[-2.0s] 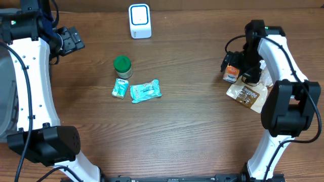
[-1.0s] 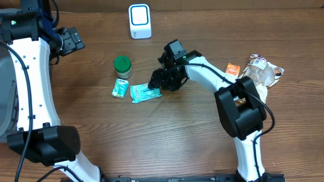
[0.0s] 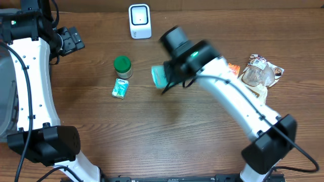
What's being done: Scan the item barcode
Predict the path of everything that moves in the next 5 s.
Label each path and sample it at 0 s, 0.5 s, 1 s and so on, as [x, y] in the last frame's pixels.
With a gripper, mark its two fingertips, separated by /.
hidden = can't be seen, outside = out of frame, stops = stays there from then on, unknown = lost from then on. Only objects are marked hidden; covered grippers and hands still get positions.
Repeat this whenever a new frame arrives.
large teal wipes pack: [165, 76] [171, 90] [176, 100] [176, 100] [176, 100] [176, 100] [176, 100] [174, 101] [169, 104] [164, 106] [161, 108]
robot's right gripper: [176, 75]/[176, 75] [191, 91]/[192, 91] [149, 120]/[160, 113] [186, 88]/[189, 88] [195, 98]/[197, 98] [176, 90]/[178, 90] [196, 94]/[200, 94] [188, 99]/[188, 99] [155, 98]/[157, 98] [167, 87]/[179, 85] [169, 99]/[176, 96]

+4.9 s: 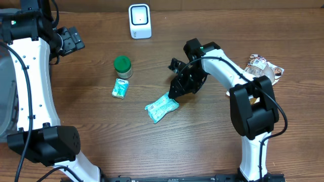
large teal wipes pack: [161, 108] [161, 108] [161, 108] [160, 107] [160, 70] [163, 65] [158, 11] hidden hidden [147, 2] [151, 4]
robot's right gripper: [170, 97]/[177, 95] [168, 102]/[173, 100] [167, 101]/[170, 100] [167, 101]/[167, 101] [170, 63]/[170, 63] [175, 60]/[175, 60] outside outside [148, 1]/[148, 0] [144, 4]/[144, 4] [143, 7]/[143, 7]

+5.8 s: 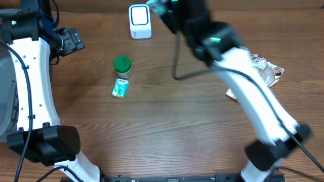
large teal wipes pack: [159, 7] [188, 40] [216, 74] [228, 87] [228, 87] [228, 87] [228, 87] [228, 88] [226, 89] [225, 90] [224, 90]
small teal tissue pack: [120, 88] [120, 88] [120, 88] [120, 88] [120, 88] [120, 88] [120, 88] [123, 88] [137, 88] [151, 88] [161, 86]
robot's right gripper: [175, 4]/[175, 3] [224, 48]/[224, 48] [240, 75]/[242, 76] [225, 62]/[246, 69] [171, 58]/[184, 62] [121, 81]/[132, 83] [120, 86]/[129, 88] [121, 91]/[126, 92] [134, 95]/[134, 95] [163, 85]/[164, 84] [162, 81]/[176, 71]

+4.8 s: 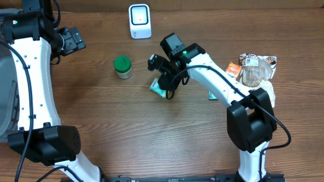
small teal tissue pack: [159, 88] [162, 84] [163, 83] [164, 83] [165, 81] [167, 82] [167, 82] [165, 83] [165, 83] [162, 75] [158, 61]
robot's right gripper: [161, 88]/[168, 76] [171, 74]/[183, 75] [160, 92]/[163, 92] [165, 89]/[167, 90] [171, 83]/[173, 84] [178, 71]/[180, 71] [176, 80]/[178, 80] [173, 78]/[181, 79] [169, 88]/[174, 89] [167, 90]/[168, 90] [162, 61]/[162, 61]

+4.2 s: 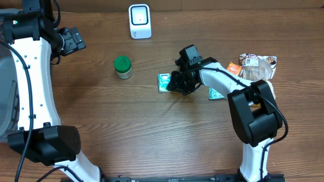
small teal tissue pack: [165, 83] [161, 69] [157, 55] [154, 41] [155, 24] [156, 7] [142, 5] [143, 10] [145, 17] [141, 20] [141, 19]
robot's right gripper: [169, 89]/[172, 90] [161, 78]/[161, 78] [162, 59]/[162, 59] [159, 56]/[159, 56] [164, 73]/[164, 73] [158, 12]/[158, 12] [145, 7]/[145, 7] [156, 22]/[156, 22] [154, 17]/[154, 17] [148, 21]/[148, 21] [148, 22]/[149, 21]

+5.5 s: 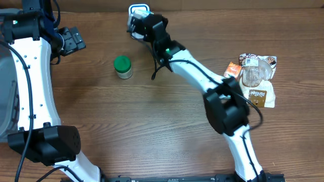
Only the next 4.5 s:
small teal tissue pack: [143, 16] [171, 37] [217, 74] stops
green-lidded jar: [123, 67] [123, 67] [123, 67] [123, 67] [123, 67] [123, 67] [123, 67] [123, 67] [126, 67] [130, 68]
robot's right gripper: [152, 17]/[152, 17] [184, 48]/[184, 48] [221, 81]/[223, 81] [207, 80]/[228, 85] [192, 51]/[214, 56] [124, 57]/[146, 55] [114, 63]/[135, 55] [115, 68]/[133, 57] [120, 72]/[132, 64] [138, 77]/[150, 70]

